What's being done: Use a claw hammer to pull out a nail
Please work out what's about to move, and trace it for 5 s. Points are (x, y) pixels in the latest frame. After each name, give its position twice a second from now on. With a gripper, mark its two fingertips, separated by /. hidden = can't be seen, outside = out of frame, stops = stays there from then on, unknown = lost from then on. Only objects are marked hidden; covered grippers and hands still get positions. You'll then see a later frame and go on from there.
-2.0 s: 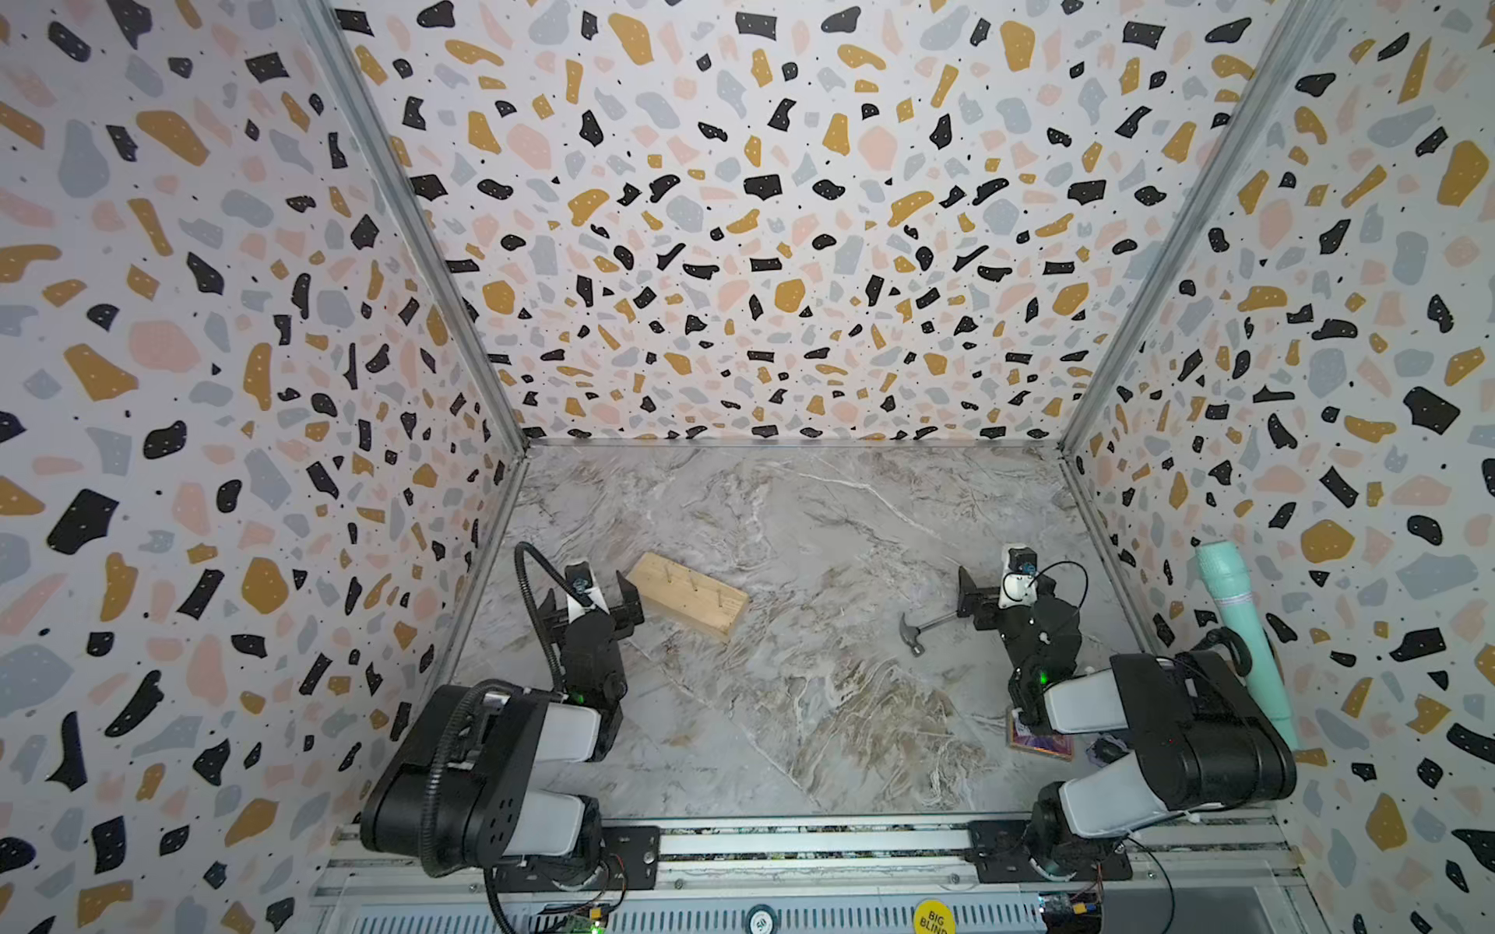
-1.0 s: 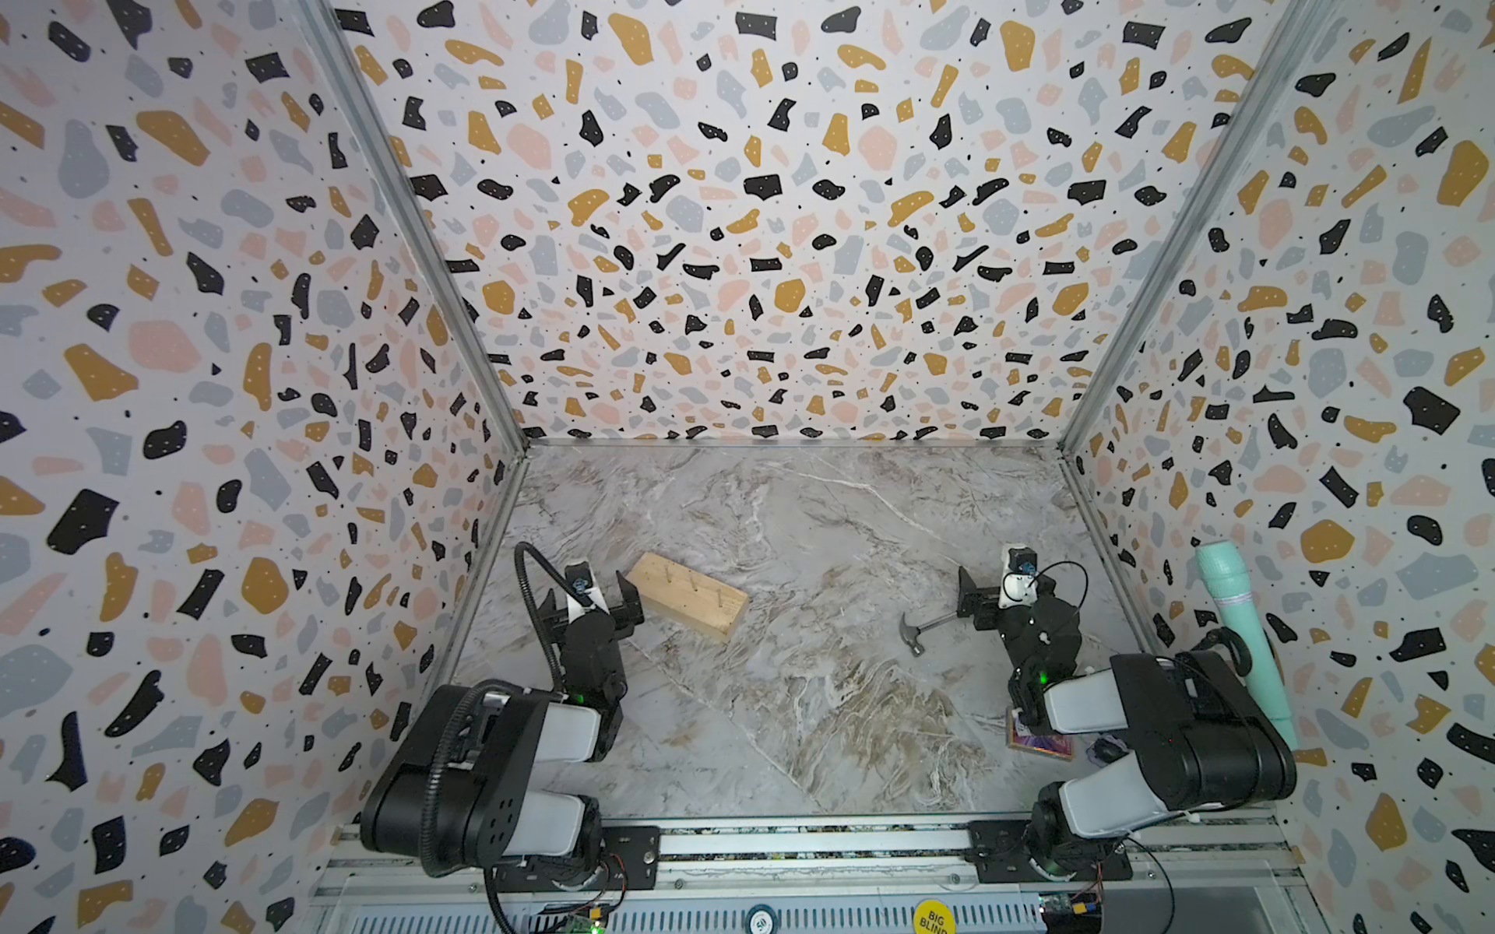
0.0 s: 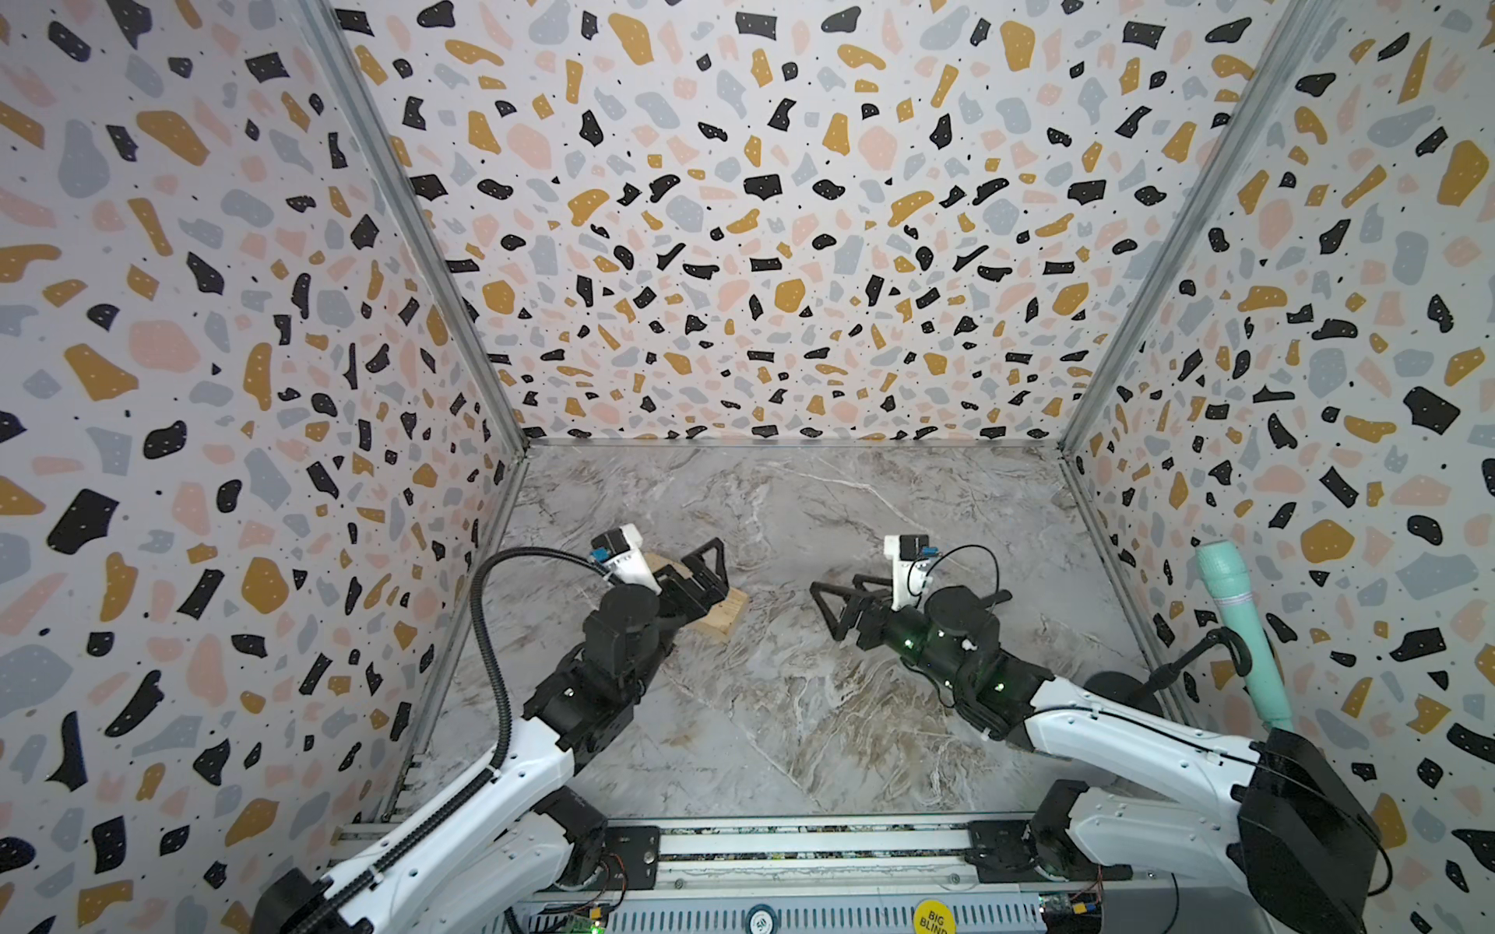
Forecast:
wooden block with nails: (687, 593) (687, 593) (687, 593) (687, 593) (696, 601) (726, 634) (740, 649) stops
robot's left gripper: (668, 565)/(713, 540) (682, 565)/(729, 538) (592, 551)/(641, 518) (622, 555)/(668, 529) (650, 551)/(692, 529) (735, 564)/(777, 551) (737, 538)/(781, 527) (692, 590)/(741, 578) (657, 632)/(707, 621) (688, 644)/(731, 638) (705, 651)/(737, 647)
robot's right gripper: (817, 583)/(857, 576) (847, 566)/(889, 580) (939, 546)/(985, 578) (940, 570)/(984, 600) (937, 569)/(980, 599) (937, 570)/(980, 600) (938, 582)/(981, 612) (939, 595)/(973, 619) (942, 601)/(968, 622) stops

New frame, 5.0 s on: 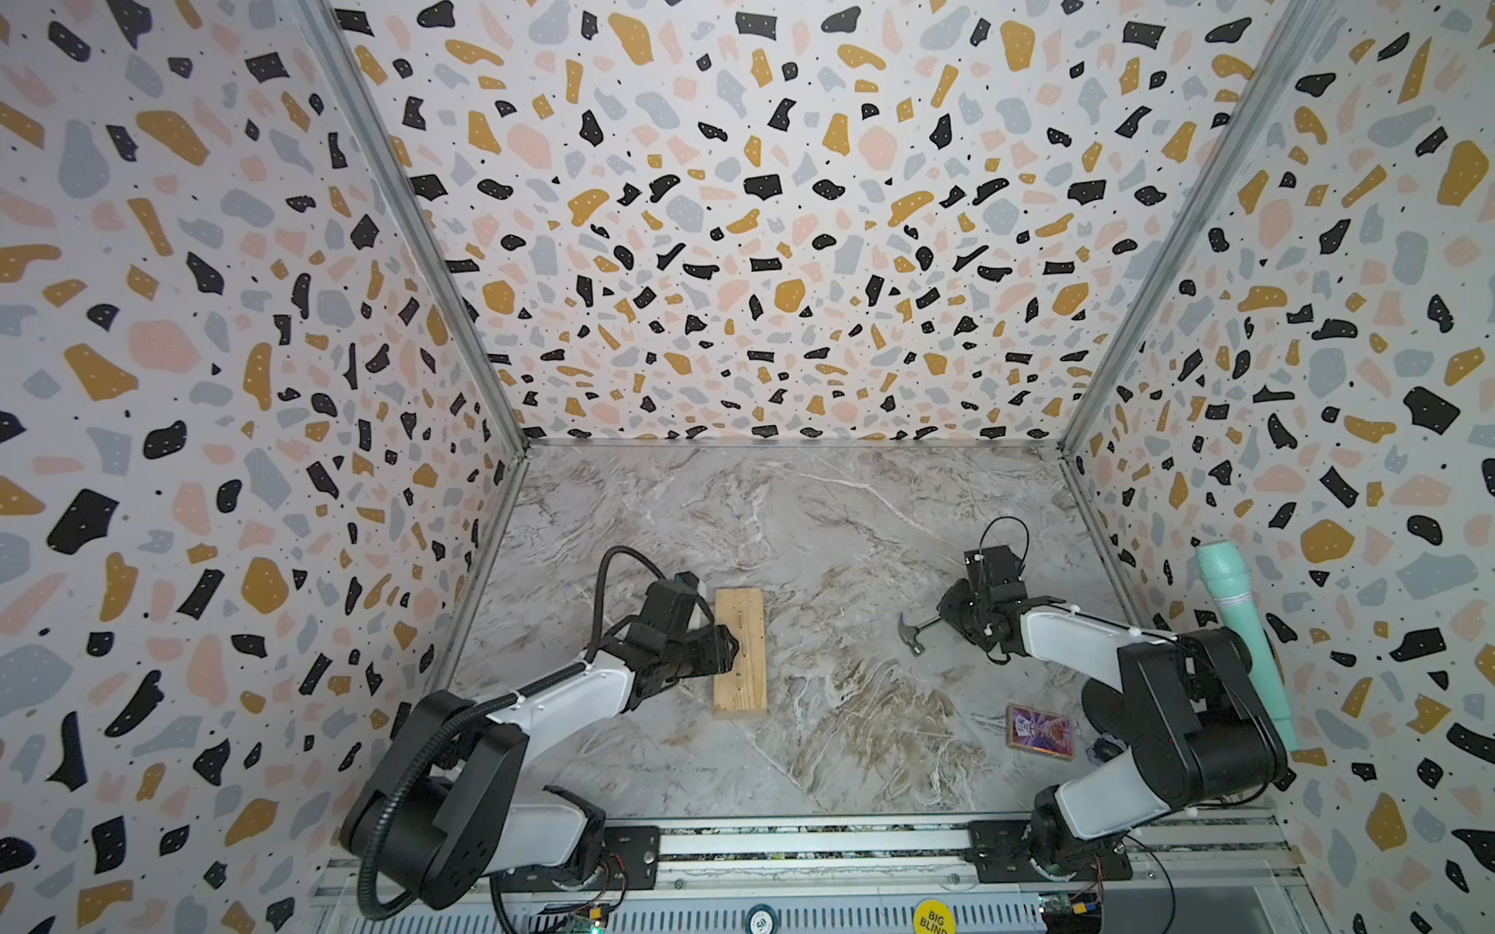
wooden block with nails: (740, 649) (771, 656) (792, 658) (820, 663) stops
black-handled claw hammer: (955, 616) (955, 616) (955, 616) (955, 616) (955, 605) (948, 593) (944, 600) (930, 546) (897, 528) (884, 516) (888, 501)
robot's left gripper: (705, 651)/(737, 648) (742, 659)/(772, 657) (766, 654)/(796, 654) (788, 646)/(820, 650) (759, 606)/(807, 617) (731, 593)/(783, 603) (722, 587)/(779, 598) (780, 559)/(831, 582) (838, 543)/(878, 571) (863, 527)/(893, 554) (875, 539)/(884, 548)
robot's right gripper: (947, 607)/(959, 617) (949, 609)/(960, 619) (953, 607)/(966, 619) (958, 606)/(971, 618) (957, 592)/(969, 602) (949, 582)/(957, 588) (946, 587)/(954, 593) (929, 526)/(938, 530) (899, 512)/(907, 513) (880, 503)/(887, 502) (885, 490)/(892, 488)

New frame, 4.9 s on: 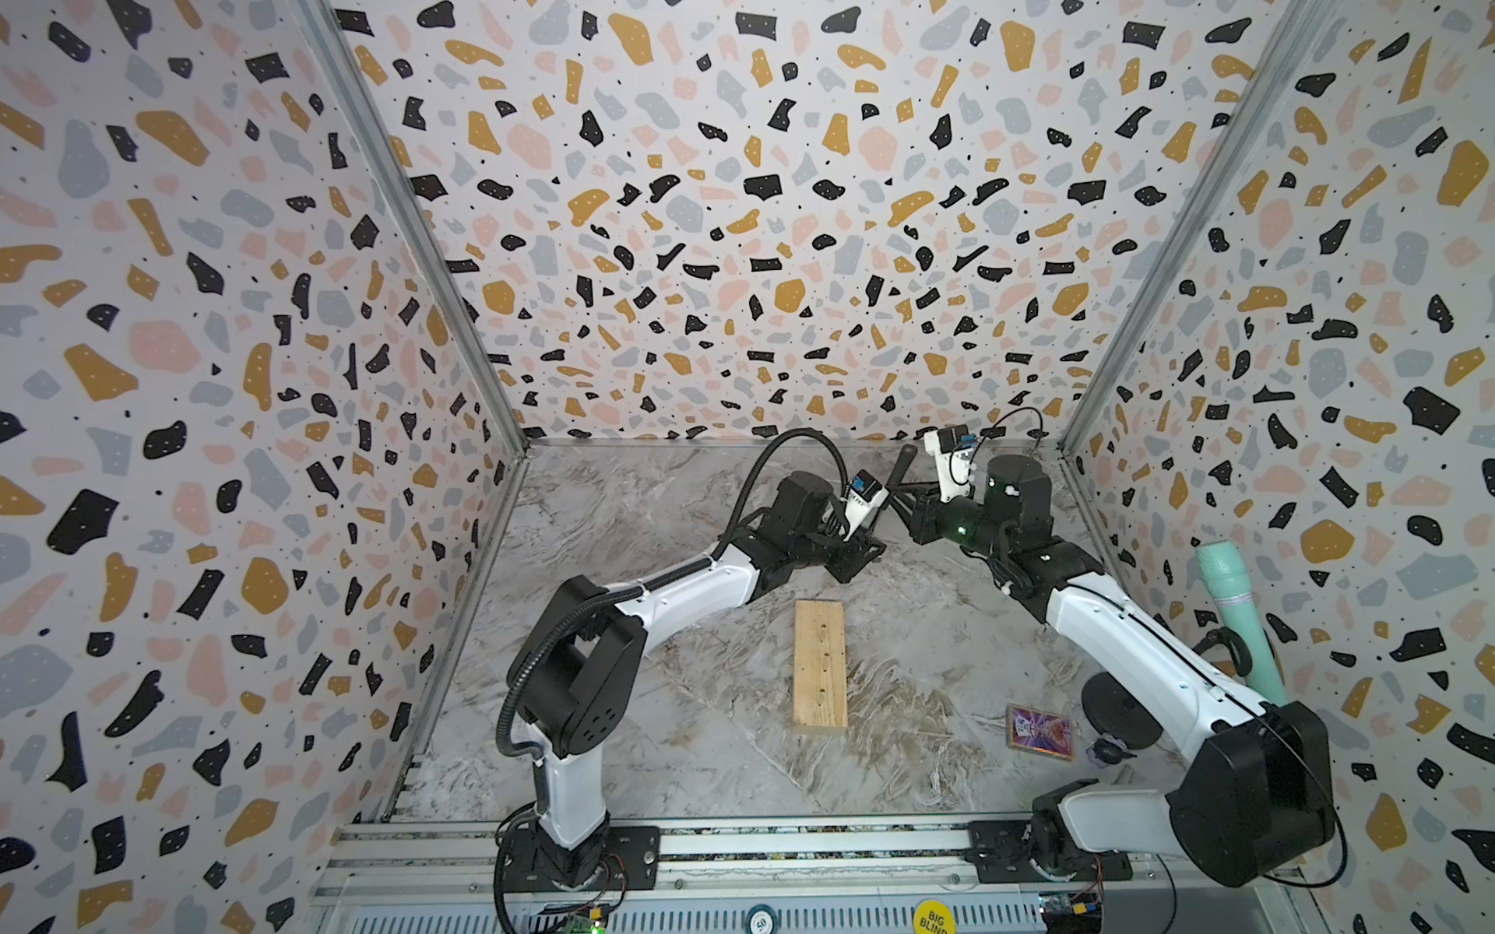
black-handled claw hammer: (888, 502) (891, 495) (877, 493) (866, 491) (864, 494) (885, 483) (909, 469) (940, 451) (924, 440) (919, 434) (908, 438)
robot's left gripper: (873, 537)/(886, 550) (882, 538)/(886, 542) (874, 539)/(879, 542) (866, 535)/(871, 537) (863, 546)/(868, 547) (869, 539)/(878, 542) (861, 499)/(903, 516) (852, 486)/(875, 492) (887, 484)/(880, 478) (864, 458)/(882, 465) (861, 474)/(886, 503)
robot's right gripper: (884, 490)/(891, 488) (891, 485)/(898, 483) (879, 486)/(887, 483) (851, 513)/(862, 511) (846, 515)/(851, 514) (854, 508)/(859, 507) (890, 480)/(895, 478) (928, 463)/(932, 460) (902, 456)/(901, 450) (898, 446)/(897, 439) (888, 457)/(887, 451)

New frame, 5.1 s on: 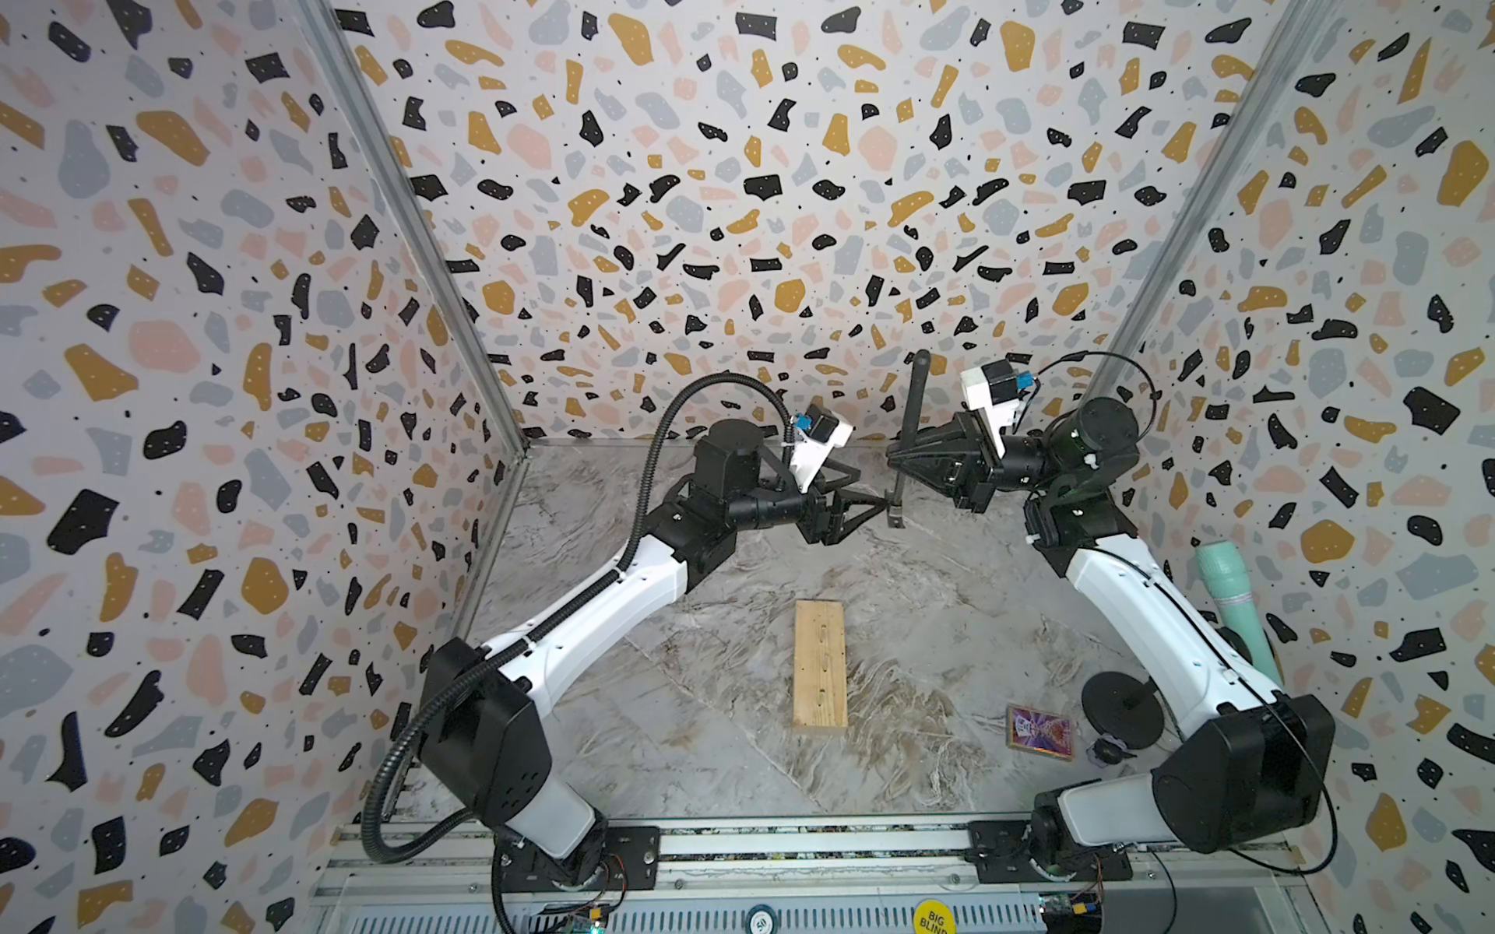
black-handled claw hammer: (906, 439) (895, 444) (881, 448) (874, 437) (875, 438) (882, 440) (886, 444) (888, 444) (884, 452) (868, 494) (855, 539)
robot's left gripper: (863, 477)/(887, 505) (853, 465)/(876, 499) (880, 490)/(889, 508) (885, 487)/(888, 493) (879, 484)/(884, 489) (879, 488)/(884, 493) (877, 491)/(882, 495) (877, 491)/(882, 496) (869, 484)/(883, 494) (784, 481)/(827, 500) (746, 616)/(789, 626)
robot's right gripper: (888, 459)/(887, 453) (876, 466)/(875, 460) (864, 471)/(862, 465) (855, 456)/(854, 444) (839, 433)/(853, 422) (853, 427)/(873, 421) (864, 424)/(885, 419) (868, 427)/(876, 426) (869, 429)/(877, 428) (858, 467)/(867, 465) (845, 517)/(855, 515)

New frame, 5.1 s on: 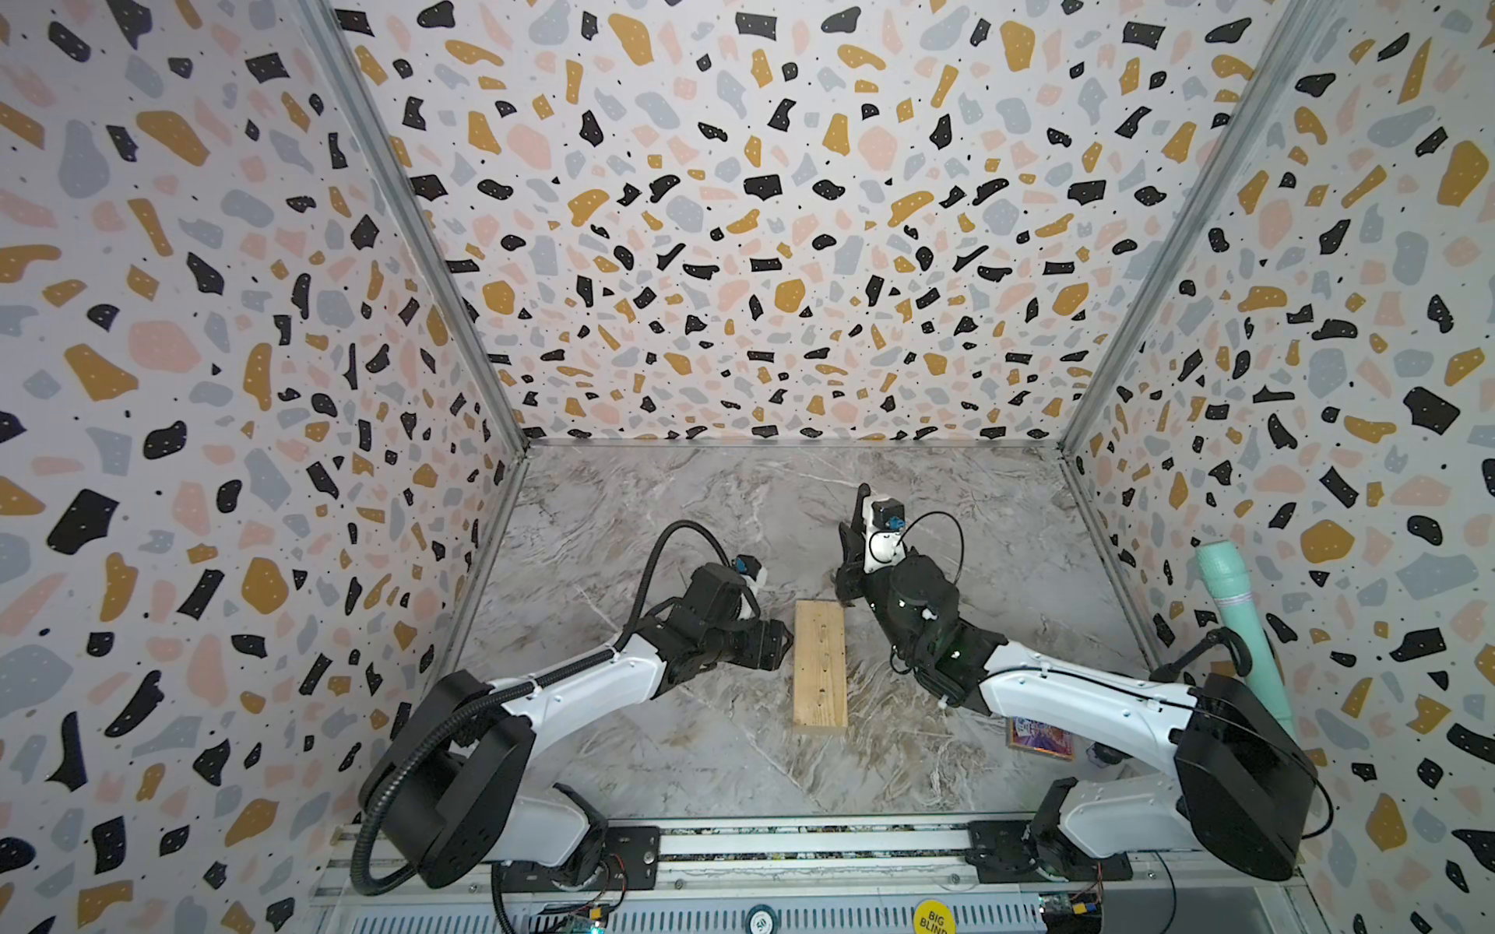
black-handled claw hammer: (853, 549) (839, 561) (843, 564) (843, 567) (843, 570) (843, 577) (842, 580) (842, 581) (843, 576) (842, 565) (840, 560)
robot's left gripper: (749, 630)/(791, 639) (761, 655)/(801, 663) (780, 661)/(810, 662) (794, 658)/(807, 657) stops
robot's right gripper: (843, 523)/(853, 521) (830, 533)/(841, 532) (837, 539)/(847, 538) (836, 543)/(846, 543) (835, 543)/(845, 542) (834, 546)/(844, 547) (831, 553)/(842, 553) (833, 557)/(843, 557) (833, 553)/(843, 553) stops

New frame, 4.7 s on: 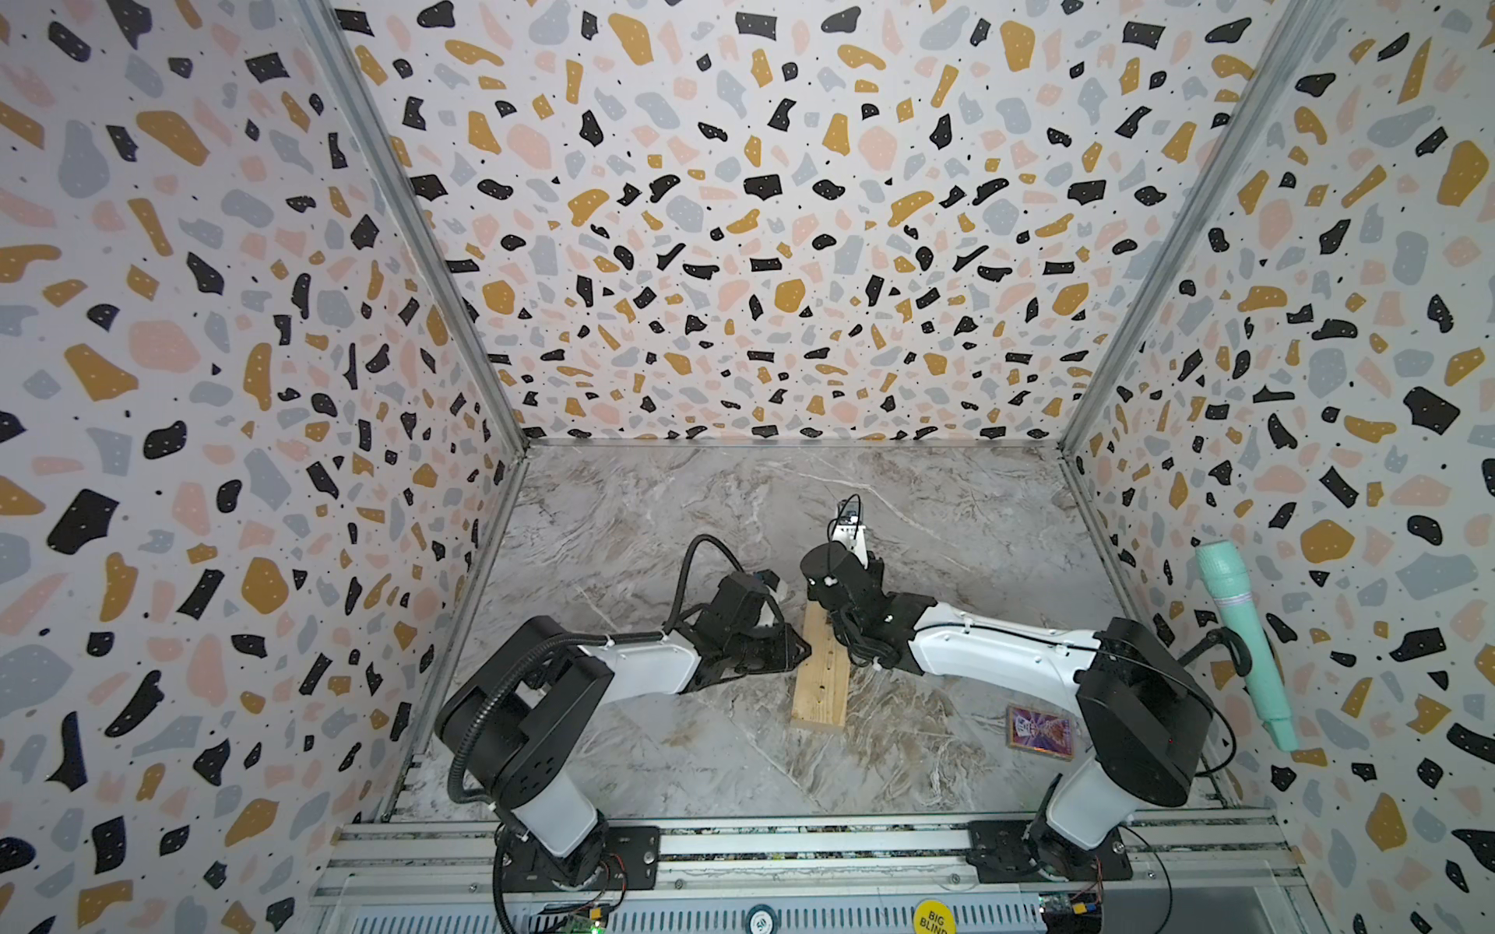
black-handled claw hammer: (841, 563) (839, 558) (839, 560) (843, 574) (842, 586) (840, 592) (839, 593) (837, 595) (836, 601) stops

